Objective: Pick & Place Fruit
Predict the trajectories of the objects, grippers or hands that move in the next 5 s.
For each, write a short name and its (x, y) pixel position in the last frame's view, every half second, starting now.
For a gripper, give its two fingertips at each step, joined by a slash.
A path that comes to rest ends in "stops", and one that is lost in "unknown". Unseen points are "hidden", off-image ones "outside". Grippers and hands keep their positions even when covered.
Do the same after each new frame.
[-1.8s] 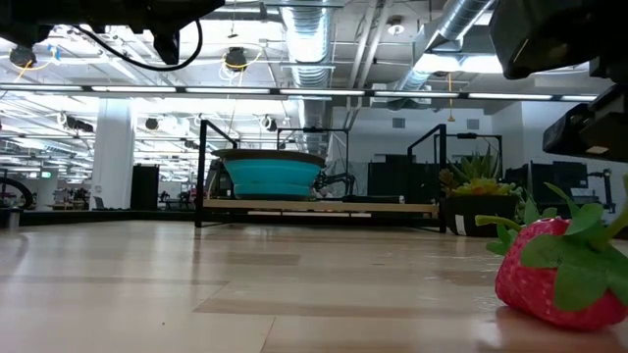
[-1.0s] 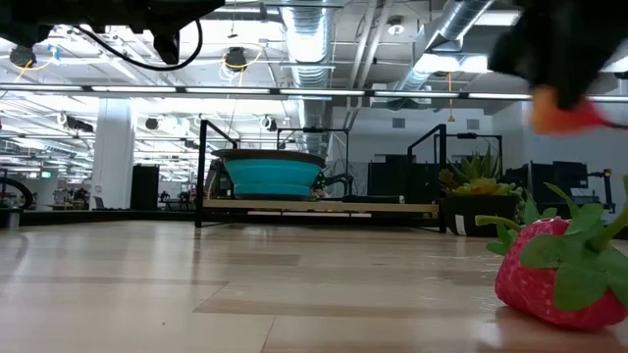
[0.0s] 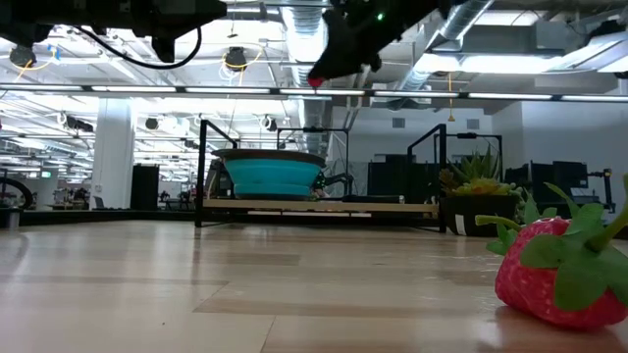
red-orange cherry: (315, 80) (297, 120) (286, 143) hidden hidden hidden hidden hidden hidden hidden hidden
robot's right gripper: (310, 74)/(315, 76) (289, 119)/(294, 120) (278, 140)/(288, 140) (294, 121)/(304, 122) (336, 94)/(336, 95) (385, 98)/(385, 99) (437, 33)/(437, 33) (478, 23)/(478, 23) (470, 33)/(470, 33) (486, 37)/(485, 37) (483, 38)/(483, 38)

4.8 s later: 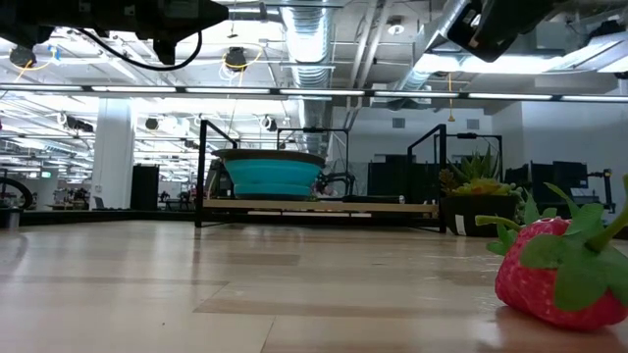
red strawberry with green leaves: (546, 247) (546, 247) (546, 247) (546, 247) (546, 247) (546, 247) (543, 247) (539, 247) (538, 231) (515, 138) (386, 25)
robot's right gripper: (483, 38)/(483, 38) (482, 38)/(482, 38) (479, 35)/(479, 35) (462, 32)/(456, 41) outside/(454, 52) (521, 121)/(470, 156) (624, 259)/(512, 274) (603, 271)/(519, 281) (585, 273)/(529, 281) (542, 126)/(504, 156) (372, 14)/(366, 35)

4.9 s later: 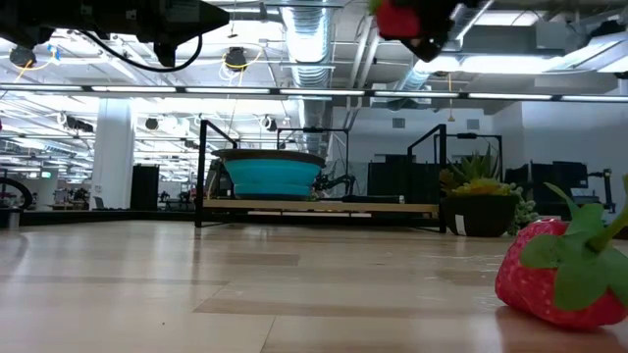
red strawberry with green leaves: (395, 18) (348, 57) (301, 95) (280, 123) hidden hidden hidden hidden hidden hidden hidden
robot's left gripper: (229, 17)/(229, 17) (231, 38)/(231, 38) (232, 51)/(232, 51) stops
robot's right gripper: (396, 4)/(386, 31) (316, 50)/(320, 59) (291, 103)/(298, 108) (267, 129)/(276, 132) (266, 127)/(280, 130) (280, 108)/(287, 111) (278, 90)/(279, 91) (267, 69)/(267, 69) (293, 98)/(293, 98) (378, 77)/(378, 77) outside

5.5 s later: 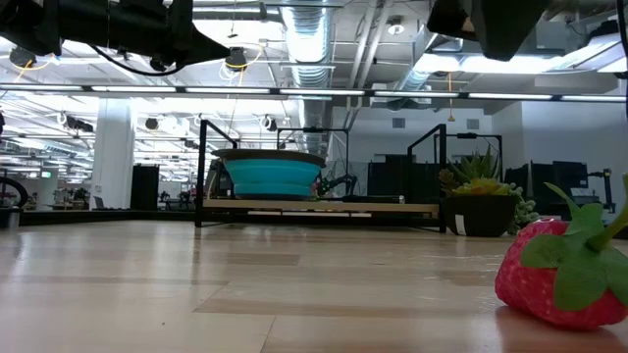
red strawberry with green leaves: (565, 272) (565, 272) (565, 272) (550, 268) (534, 264) (527, 262) (520, 259) (527, 216) (414, 87) (323, 68) (307, 100)
robot's right gripper: outside/(494, 52) outside/(472, 95) (590, 70)/(463, 149) (626, 183)/(470, 222) outside/(471, 284) (597, 292)/(483, 287) (550, 286)/(490, 287) (559, 241)/(503, 251) (405, 79)/(388, 107) (313, 61)/(311, 75) (299, 106)/(300, 110)

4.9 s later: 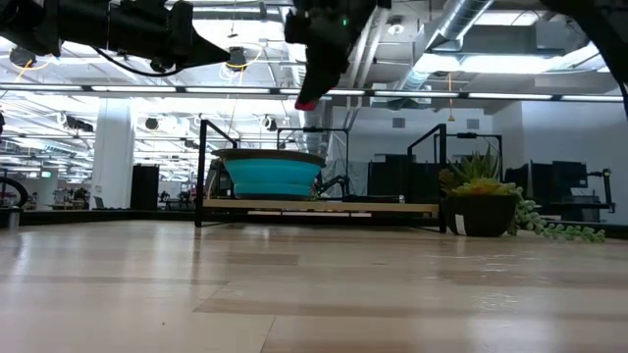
robot's left gripper: (229, 57)/(229, 57) (229, 57)/(229, 57) (229, 57)/(229, 57) (229, 56)/(229, 56) (231, 52)/(231, 52) (235, 41)/(235, 41) (213, 34)/(213, 34) (211, 32)/(211, 32) (207, 21)/(207, 21) (193, 22)/(193, 22) (174, 4)/(174, 4)
robot's right gripper: (300, 103)/(300, 107) (296, 106)/(299, 109) (293, 101)/(300, 107) (309, 113)/(310, 113) (296, 103)/(296, 103) (295, 100)/(295, 100) (296, 107)/(296, 107) (354, 89)/(354, 89) (401, 72)/(401, 72) (427, 63)/(427, 63) (444, 51)/(444, 51)

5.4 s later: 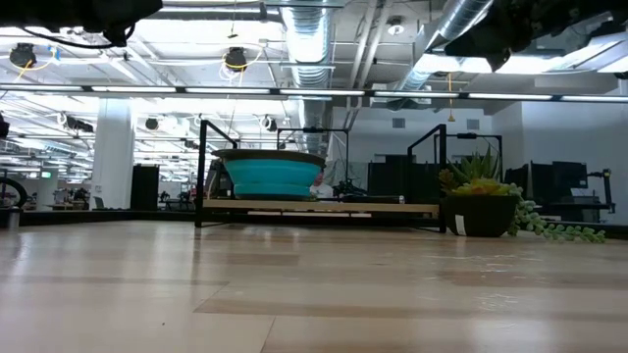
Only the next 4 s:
robot's left gripper: (164, 6)/(164, 6) (151, 8)/(151, 8) (167, 57)/(167, 57) (166, 75)/(166, 75) (159, 81)/(159, 81) stops
robot's right gripper: (445, 52)/(445, 52) (449, 52)/(449, 52) (453, 45)/(453, 45) (466, 45)/(466, 45) (496, 6)/(496, 6) (515, 14)/(515, 14) (497, 40)/(497, 40) (486, 84)/(486, 84) (496, 88)/(496, 88)

